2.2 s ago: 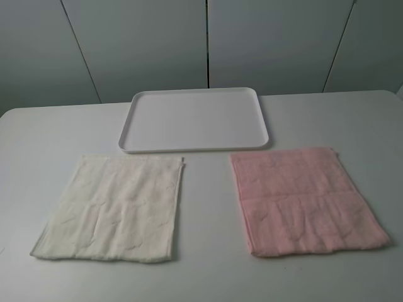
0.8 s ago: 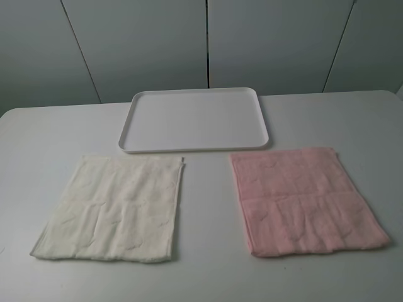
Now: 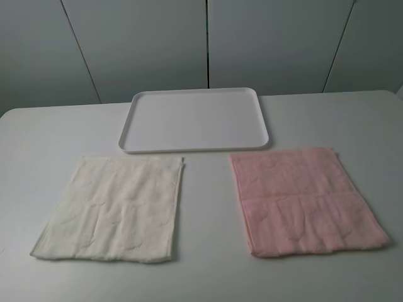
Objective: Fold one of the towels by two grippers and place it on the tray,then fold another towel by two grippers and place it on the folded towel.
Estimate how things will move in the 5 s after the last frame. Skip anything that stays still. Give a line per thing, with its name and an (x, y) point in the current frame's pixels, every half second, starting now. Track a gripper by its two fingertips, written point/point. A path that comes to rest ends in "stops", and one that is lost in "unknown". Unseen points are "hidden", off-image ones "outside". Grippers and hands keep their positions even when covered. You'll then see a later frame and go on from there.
left gripper: outside outside (11, 170)/(9, 125) (38, 194)/(51, 148) (38, 227)/(55, 181) (29, 258)/(47, 211) (22, 283)/(41, 236) (21, 285)/(40, 239) stops
right gripper: outside (330, 107)/(374, 68) (270, 161)/(285, 106) (247, 210)/(244, 148) (228, 246)/(214, 187) (208, 257)/(192, 203) (190, 265)/(175, 215) (185, 277)/(173, 226) (178, 278)/(168, 228) (162, 287)/(157, 237) (156, 297)/(153, 246)

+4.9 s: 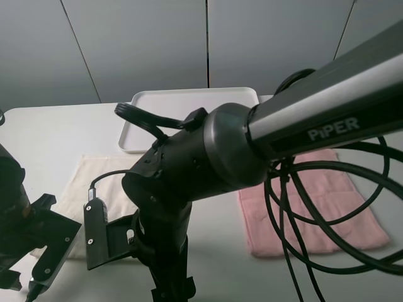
cream towel: (117, 208) (117, 208) (117, 208) (117, 208) (117, 208) (117, 208) (117, 208) (117, 208) (117, 208) (120, 208) (125, 208)
left gripper: (20, 288)/(39, 242) (21, 288)/(39, 242) (21, 288)/(40, 242) (21, 288)/(40, 242) (21, 288)/(40, 242) (21, 287)/(40, 242) (24, 283)/(42, 240) (33, 271)/(48, 234) (41, 257)/(48, 241) (48, 247)/(51, 242) (56, 241)/(58, 237)
right gripper: (155, 296)/(152, 245) (158, 299)/(156, 249) (158, 299)/(157, 250) (154, 295)/(156, 248) (152, 284)/(155, 248) (156, 261)/(157, 254) (157, 260)/(157, 255) (157, 260)/(157, 255) (157, 259)/(157, 254) (160, 253)/(160, 248) (166, 237)/(167, 232)

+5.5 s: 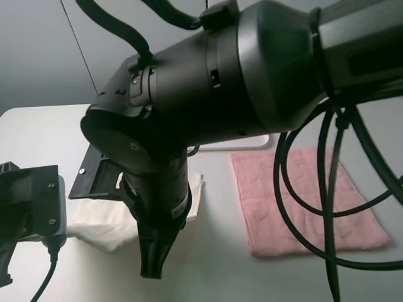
cream towel: (131, 209) (133, 202) (135, 198) (142, 197) stops
left gripper: (62, 235)/(64, 232) (58, 206)/(58, 202) (65, 199)/(65, 195) (71, 206)/(71, 184) (61, 201)/(77, 188) (51, 195)/(82, 192) (48, 193)/(88, 198) (52, 197)/(91, 201) (53, 200)/(92, 204) stops
right gripper: (173, 223)/(174, 218) (176, 192)/(176, 187) (173, 180)/(175, 175) (173, 184)/(174, 162) (179, 188)/(195, 162) (186, 192)/(216, 163) (191, 195)/(230, 165) (194, 191)/(233, 163) (191, 188)/(230, 162) (186, 197)/(225, 173) (183, 200)/(221, 178)

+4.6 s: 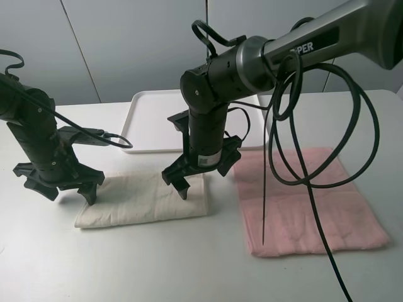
cream towel: (144, 198) (144, 198) (144, 198) (141, 198) (138, 198) (134, 198) (126, 200) (118, 201) (114, 201) stops
right gripper: (184, 199)/(224, 176) (183, 200)/(221, 178) (184, 200)/(218, 182) (180, 194)/(204, 181) (175, 188)/(189, 180) (171, 182)/(175, 179) (150, 189)/(155, 185) (126, 189)/(131, 186) (115, 189)/(120, 187) (109, 193)/(115, 191) (107, 192)/(113, 190)

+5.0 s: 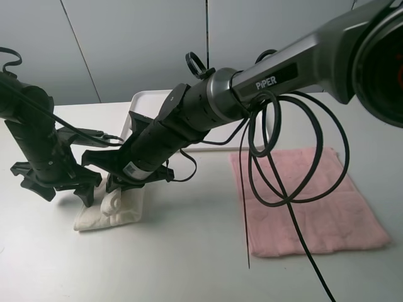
cream towel: (111, 202) (108, 198) (104, 195) (104, 195) (105, 193) (105, 193) (105, 193) (104, 193) (103, 194) (103, 193) (123, 146)
left gripper: (50, 201)/(89, 206) (46, 179)/(85, 186) (42, 157)/(81, 165) (44, 156)/(82, 164) (43, 157)/(82, 165) (43, 159)/(82, 167) (51, 157)/(89, 165) (54, 157)/(91, 164) (56, 156)/(93, 163) (57, 156)/(94, 163) (55, 148)/(93, 154)
right gripper: (108, 193)/(113, 190) (103, 188)/(113, 188) (99, 184)/(112, 186) (91, 185)/(117, 188) (93, 185)/(125, 186) (116, 180)/(148, 178) (112, 185)/(142, 186) (111, 192)/(140, 193) (113, 195)/(133, 194) (120, 193)/(125, 191) (133, 143)/(139, 140)

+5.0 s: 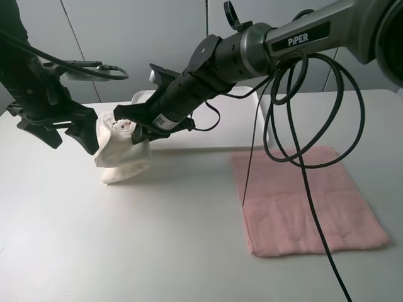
cream towel: (123, 146) (151, 115) (166, 115) (182, 116) (195, 116) (195, 116) (195, 116) (195, 116) (195, 116) (195, 116) hidden
left gripper: (55, 148)/(93, 154) (54, 150)/(91, 156) (54, 150)/(90, 156) (54, 150)/(90, 157) (60, 152)/(94, 157) (87, 163)/(110, 159) (114, 173)/(126, 160) (145, 193)/(153, 175) (181, 225)/(192, 208) (214, 253)/(228, 236) (230, 262)/(244, 244)
right gripper: (133, 143)/(139, 140) (160, 113)/(166, 110) (172, 112)/(188, 111) (184, 111)/(209, 112) (207, 116)/(237, 114) (263, 139)/(285, 121) (319, 162)/(332, 128) (357, 189)/(358, 143) (372, 220)/(356, 167) (388, 250)/(361, 191) (402, 267)/(389, 212)

